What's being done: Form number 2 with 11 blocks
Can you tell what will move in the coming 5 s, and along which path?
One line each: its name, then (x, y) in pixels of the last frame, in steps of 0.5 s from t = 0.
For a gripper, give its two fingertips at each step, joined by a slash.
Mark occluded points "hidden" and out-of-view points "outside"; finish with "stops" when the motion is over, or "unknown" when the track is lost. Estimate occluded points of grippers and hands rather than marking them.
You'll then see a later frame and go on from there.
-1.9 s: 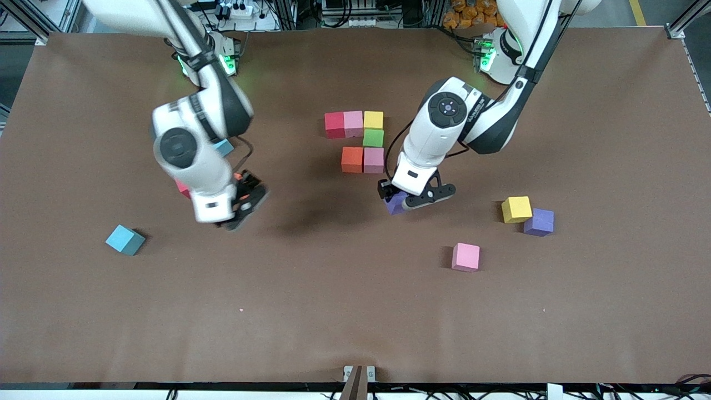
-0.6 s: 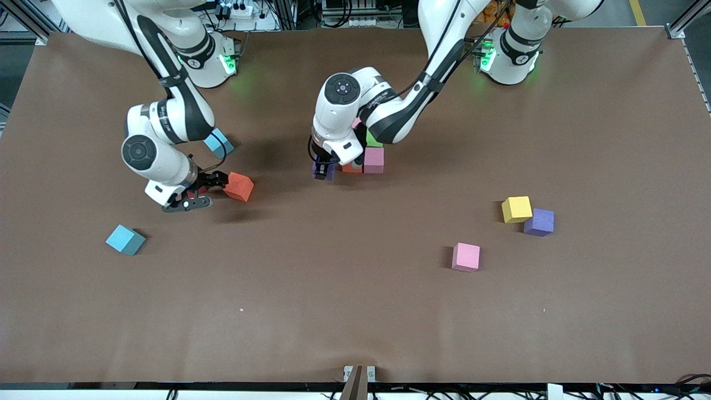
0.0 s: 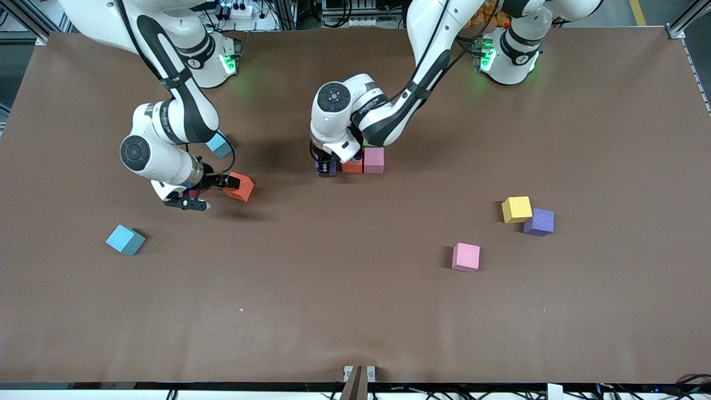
orange block: (238, 187) (238, 187) (238, 188) (240, 190) (241, 193) (245, 196) (256, 199) (276, 200) (304, 194) (331, 188) (335, 179)
robot's left gripper: (322, 171)/(321, 156) (325, 172)/(325, 157) (327, 168)/(327, 153) (329, 168)/(328, 153) (331, 171)/(330, 155) (331, 172)/(331, 156) (328, 180)/(329, 154) (342, 190)/(347, 161) (403, 239)/(421, 213) (436, 251)/(464, 236) (456, 254)/(489, 251)
robot's right gripper: (211, 183)/(237, 186) (225, 180)/(251, 185) (230, 182)/(255, 187) (235, 184)/(253, 187) (237, 188)/(252, 191) (239, 191)/(255, 194) (250, 193)/(266, 195) (272, 195)/(289, 195) (305, 193)/(322, 192) (322, 185)/(339, 184) (327, 177)/(344, 176)

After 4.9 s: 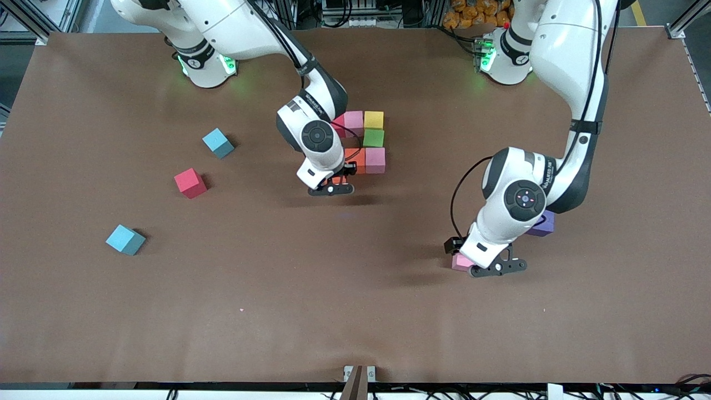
pink block: (465, 257) (465, 257) (465, 257) (465, 257) hidden hidden hidden (374, 229) hidden hidden hidden
robot's left gripper: (454, 253)/(486, 249) (461, 262)/(493, 260) (457, 262)/(488, 261) (455, 260)/(486, 259) (456, 259)/(479, 258) (437, 255)/(456, 256) (385, 240)/(403, 240) (360, 229)/(379, 229) (341, 213)/(359, 212) (332, 203)/(349, 202) (326, 201)/(344, 200)
robot's right gripper: (327, 177)/(344, 176) (324, 177)/(346, 175) (314, 177)/(343, 177) (255, 193)/(286, 196) (198, 202)/(230, 203) (173, 196)/(204, 190) (170, 194)/(197, 182) (178, 192)/(204, 178) (181, 189)/(206, 176) (183, 188)/(203, 177) (185, 192)/(200, 182)

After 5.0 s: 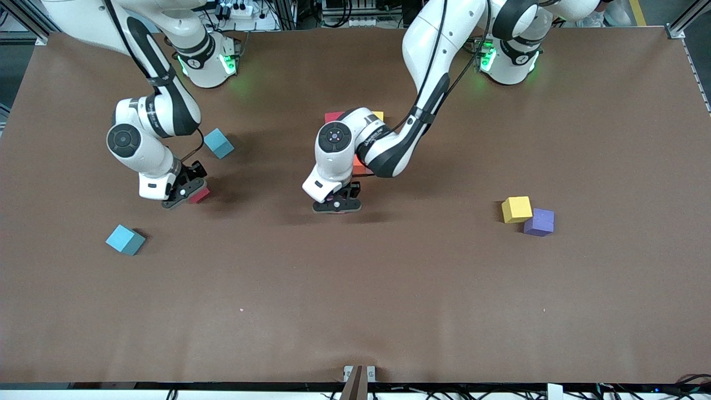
red block: (194, 190) (191, 199) (196, 201) (218, 207) (287, 203) (356, 187) (373, 180) (363, 192) (355, 201) stops
robot's left gripper: (326, 201)/(343, 200) (326, 201)/(344, 200) (318, 202)/(344, 200) (329, 219)/(362, 213) (416, 220)/(450, 209) (507, 225)/(533, 207) (555, 226)/(573, 200) (556, 235)/(560, 203) (557, 242)/(557, 209) (570, 242)/(566, 209) (563, 242)/(557, 210)
robot's right gripper: (185, 193)/(200, 183) (181, 203)/(196, 191) (185, 206)/(200, 193) (207, 213)/(222, 198) (279, 210)/(289, 193) (355, 192)/(357, 174) (375, 190)/(374, 172) (362, 204)/(361, 186) (354, 212)/(354, 195) stops

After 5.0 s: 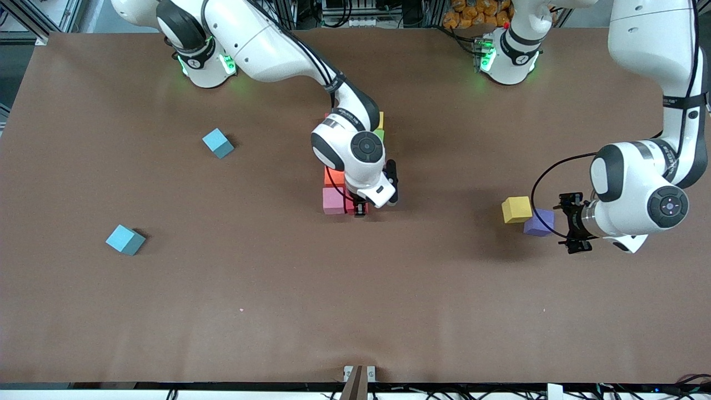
purple block: (539, 222) (539, 222) (539, 222) (539, 222) (539, 223) (539, 224) (540, 224) (535, 227) (508, 226) (456, 222) (414, 215)
robot's left gripper: (563, 242)/(557, 210) (555, 245)/(548, 214) (545, 245)/(541, 214) (542, 239)/(541, 210) (540, 236)/(540, 207) (539, 235)/(538, 207) (540, 232)/(540, 214) (547, 232)/(548, 213) (510, 237)/(512, 217) (452, 227)/(456, 208) (410, 218)/(412, 200)
robot's right gripper: (357, 212)/(357, 194) (357, 211)/(357, 194) (355, 212)/(356, 195) (354, 213)/(355, 195) (355, 217)/(356, 189) (355, 208)/(356, 180) (307, 227)/(316, 195) (183, 265)/(209, 234) (88, 251)/(122, 225) (107, 215)/(140, 192) (108, 187)/(144, 169)

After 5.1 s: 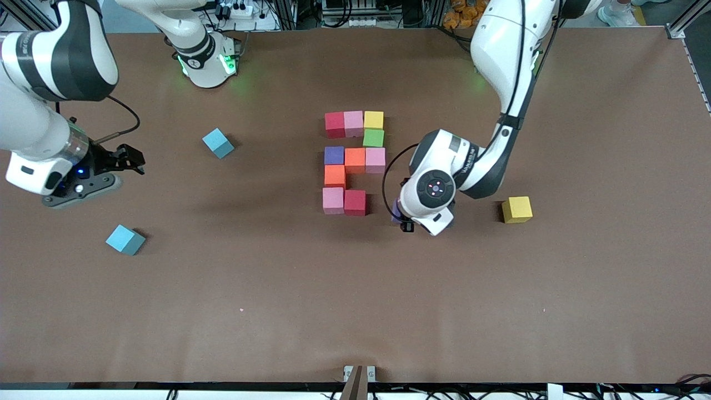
purple block: (404, 212) (390, 208) (382, 207) (376, 203) stops
robot's left gripper: (403, 218)/(403, 200) (387, 214)/(386, 196) (380, 214)/(378, 197) (374, 209)/(372, 192) (374, 211)/(372, 189) (371, 217)/(368, 188) (370, 220)/(369, 190) (377, 228)/(389, 199) (426, 232)/(450, 207) (493, 205)/(530, 191) (558, 167)/(599, 161)
robot's right gripper: (102, 185)/(140, 171) (58, 156)/(103, 149) (30, 130)/(81, 128) (37, 134)/(88, 133) (46, 151)/(93, 149) (28, 153)/(75, 150) (31, 147)/(78, 144) (25, 144)/(73, 142) stops

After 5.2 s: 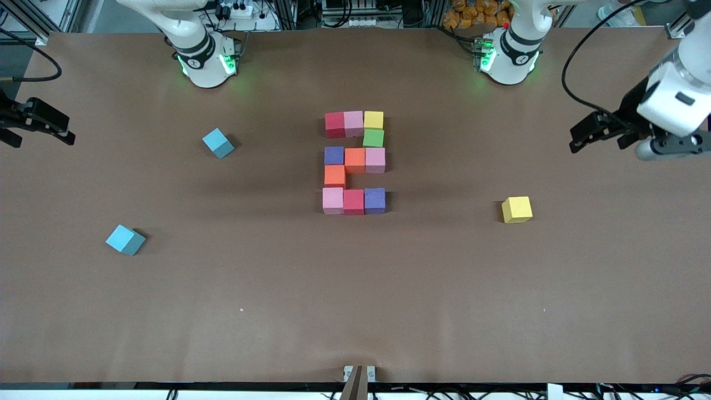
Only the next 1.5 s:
robot's left gripper: (573, 149)/(617, 145) (589, 125)/(637, 121) (614, 134)/(662, 128) (604, 128)/(653, 126)
robot's right gripper: (24, 144)/(73, 141) (16, 142)/(64, 140) (19, 157)/(63, 154) (18, 161)/(62, 159)

